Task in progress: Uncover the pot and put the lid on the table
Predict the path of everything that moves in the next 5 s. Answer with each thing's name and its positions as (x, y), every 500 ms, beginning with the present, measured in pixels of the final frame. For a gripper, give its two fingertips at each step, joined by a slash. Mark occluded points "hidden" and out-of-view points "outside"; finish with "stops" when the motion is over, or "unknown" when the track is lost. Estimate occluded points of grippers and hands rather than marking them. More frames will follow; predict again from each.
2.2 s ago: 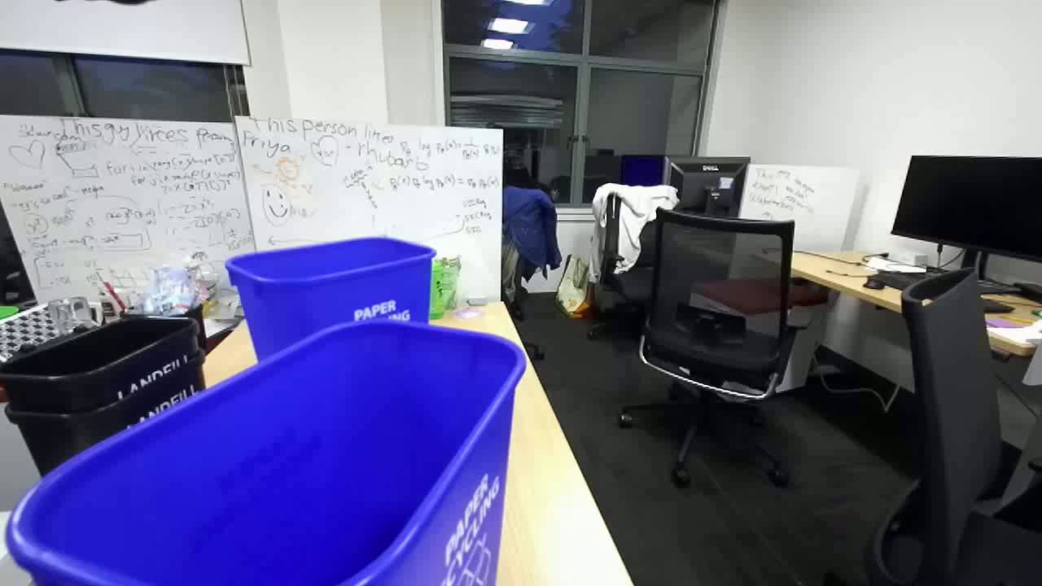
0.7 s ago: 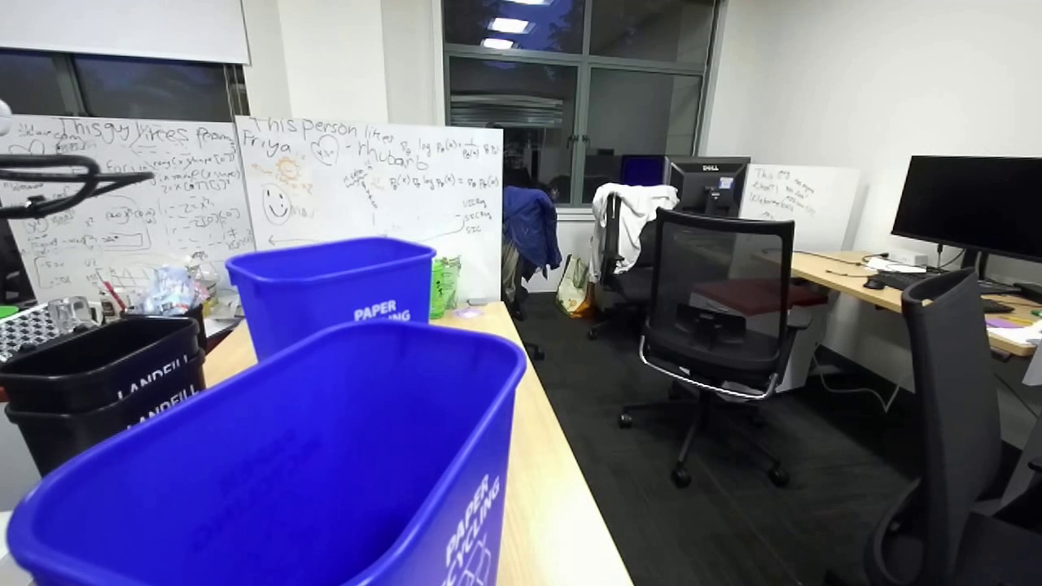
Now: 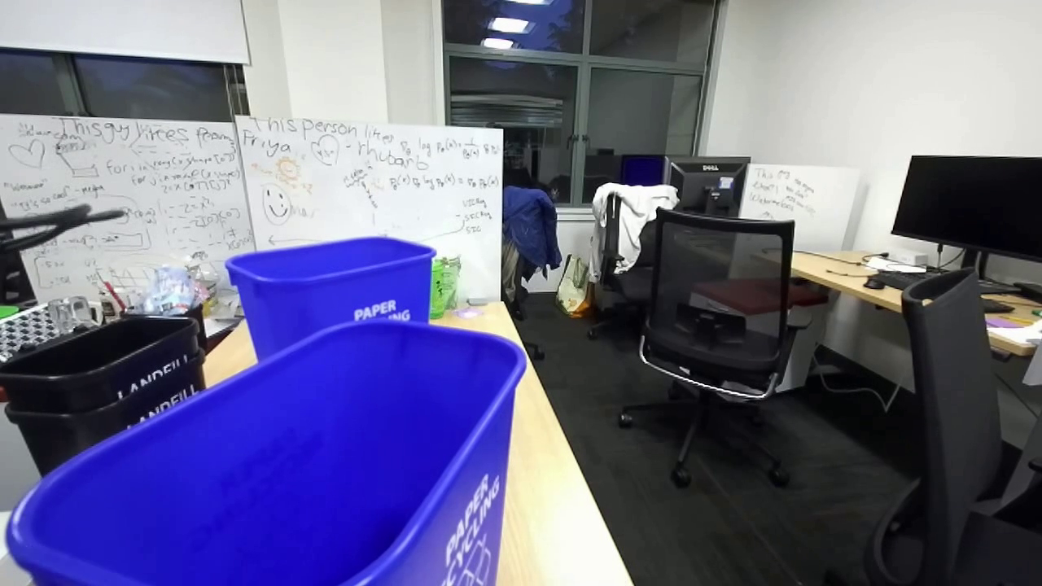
black robot gripper: outside outside outside (57, 583)/(160, 521) (75, 583)/(175, 522) (102, 584)/(198, 525) (130, 584)/(222, 527) (154, 584)/(236, 532) (179, 581)/(236, 543) (200, 573)/(221, 556) (198, 570)/(218, 554)

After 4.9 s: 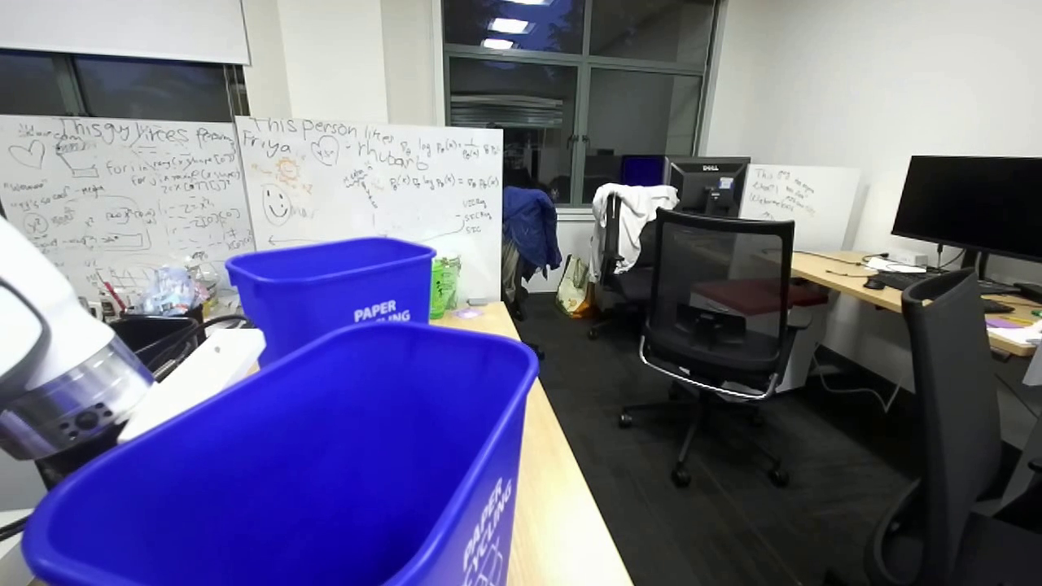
black robot gripper: (199, 571)/(218, 555) (189, 568)/(226, 540) (153, 558)/(236, 503) (114, 540)/(221, 477) outside outside outside outside outside outside outside

